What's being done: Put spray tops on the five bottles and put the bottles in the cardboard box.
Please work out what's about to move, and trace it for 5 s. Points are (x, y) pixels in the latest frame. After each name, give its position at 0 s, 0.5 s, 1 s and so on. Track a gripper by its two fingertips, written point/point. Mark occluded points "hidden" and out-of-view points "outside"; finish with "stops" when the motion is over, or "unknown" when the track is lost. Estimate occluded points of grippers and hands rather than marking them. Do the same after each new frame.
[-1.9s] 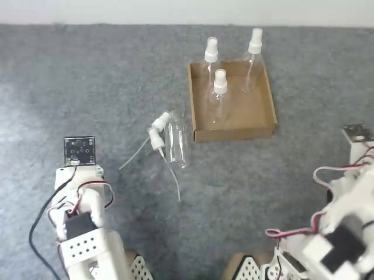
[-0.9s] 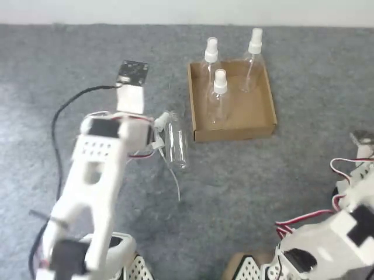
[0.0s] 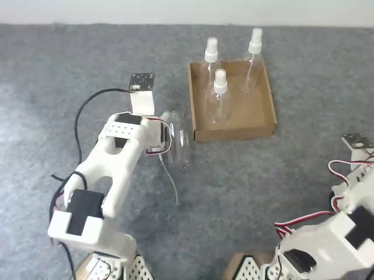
white spray top with tube: (161, 159) (161, 162) (162, 163) (157, 161) (154, 159) (154, 160) (143, 170) (139, 179) (139, 181) (133, 182) (126, 173)
left gripper: (142, 138)/(161, 138) (145, 141)/(160, 141) (147, 143)/(161, 143) (142, 143)/(156, 143) (138, 142)/(152, 141) (136, 140)/(151, 137) (137, 146)/(153, 148) (138, 156)/(153, 160) (140, 160)/(152, 164) (132, 161)/(143, 163) (122, 146)/(134, 148)
right gripper: (333, 197)/(350, 184) (333, 197)/(350, 184) (333, 197)/(350, 184) (333, 197)/(350, 184) (333, 197)/(350, 184) (333, 197)/(350, 184) (333, 197)/(350, 184) (333, 197)/(350, 184) (333, 197)/(350, 184) (330, 194)/(348, 182) (297, 164)/(317, 155)

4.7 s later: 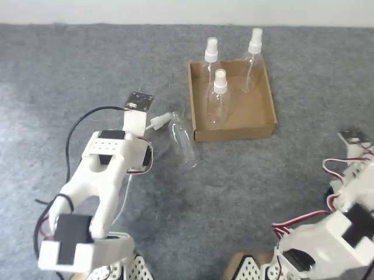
white spray top with tube: (129, 183) (124, 166) (102, 128) (94, 122) (107, 119) (120, 117) (121, 117) (112, 115) (115, 114) stops
left gripper: (127, 161)/(137, 163) (119, 136)/(131, 139) (85, 104)/(100, 99) (70, 104)/(87, 94) (84, 101)/(101, 92) (97, 99)/(114, 90) (98, 99)/(116, 90) (88, 97)/(106, 88) (92, 97)/(110, 88) stops
right gripper: (329, 193)/(347, 181) (276, 145)/(297, 137) (179, 156)/(200, 143) (152, 171)/(172, 155) (153, 172)/(173, 156) (154, 174)/(174, 157) (154, 174)/(174, 157) stops

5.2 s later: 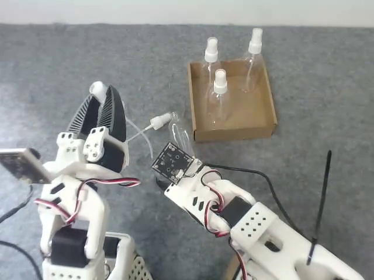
white spray top with tube: (116, 112) (123, 123) (134, 135) (151, 140) (163, 142) (170, 145) stops
clear plastic bottle: hidden hidden hidden (174, 170) (182, 164) (185, 163) stops
left gripper: (92, 94)/(110, 85) (101, 102)/(119, 95) (115, 113)/(132, 107) (135, 120)/(151, 116) (148, 124)/(165, 122) (156, 127)/(173, 127) (158, 126)/(175, 127) (159, 124)/(176, 125) (158, 124)/(175, 124) (159, 125)/(176, 126) (159, 126)/(176, 127)
right gripper: (156, 177)/(175, 160) (156, 177)/(175, 160) (155, 177)/(174, 158) (155, 172)/(173, 151) (163, 165)/(182, 145) (167, 166)/(185, 145) (168, 165)/(186, 144) (168, 164)/(185, 142) (168, 163)/(184, 140) (167, 162)/(182, 139) (166, 162)/(180, 137)

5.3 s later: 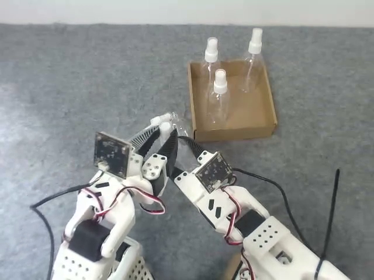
white spray top with tube: (173, 145) (170, 143) (169, 141) (181, 126) (200, 102) (183, 88) (177, 95) (210, 96) (274, 70) (263, 67) (254, 71)
clear plastic bottle: (185, 161) (185, 160) (185, 160) (192, 148) (205, 129) (190, 114) (184, 121) (214, 120) (269, 92) (260, 88) (252, 90)
left gripper: (159, 127)/(176, 128) (153, 127)/(174, 131) (149, 129)/(175, 137) (144, 130)/(176, 141) (138, 132)/(176, 145) (149, 138)/(185, 155) (155, 139)/(190, 160) (153, 136)/(188, 155) (151, 136)/(186, 152) stops
right gripper: (166, 162)/(178, 136) (165, 161)/(177, 136) (165, 160)/(178, 135) (172, 143)/(192, 125) (185, 115)/(215, 108) (170, 102)/(200, 95) (162, 109)/(193, 98) (190, 107)/(223, 98) (257, 75)/(286, 75) (248, 69)/(275, 69) (241, 73)/(266, 72)

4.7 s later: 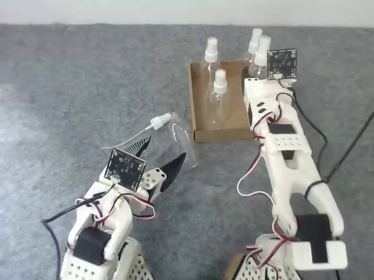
white spray top with tube: (259, 65) (252, 76) (251, 77) (250, 76) (251, 78) (251, 79) (251, 79) (252, 79) (254, 78) (259, 77) (261, 76)
clear plastic bottle: (256, 86) (249, 94) (247, 95) (247, 94) (249, 95) (250, 96) (250, 96) (250, 96) (251, 96) (254, 95) (256, 94)
right gripper: (245, 67)/(270, 66) (239, 77)/(263, 75) (237, 77)/(262, 77) (237, 76)/(261, 75) (238, 76)/(262, 75) (238, 76)/(262, 75) (238, 76)/(262, 75) (238, 76)/(263, 76) (241, 76)/(267, 75) (244, 76)/(273, 76) (245, 78)/(275, 78)

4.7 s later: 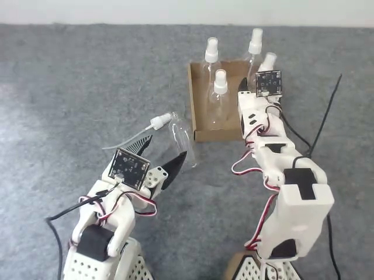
left gripper: (153, 135)/(187, 150) (153, 135)/(187, 150) (153, 135)/(187, 150) (153, 135)/(187, 150) (153, 135)/(187, 150) (153, 135)/(187, 150) (134, 132)/(171, 141) (92, 145)/(124, 145) (73, 158)/(99, 154) stops
right gripper: (245, 77)/(275, 77) (245, 79)/(275, 79) (246, 76)/(276, 76) (247, 71)/(278, 71) (249, 63)/(281, 63) (256, 47)/(292, 48) (225, 70)/(261, 63) (171, 119)/(203, 103) (157, 145)/(184, 128) (163, 148)/(188, 131) (166, 152)/(190, 136)

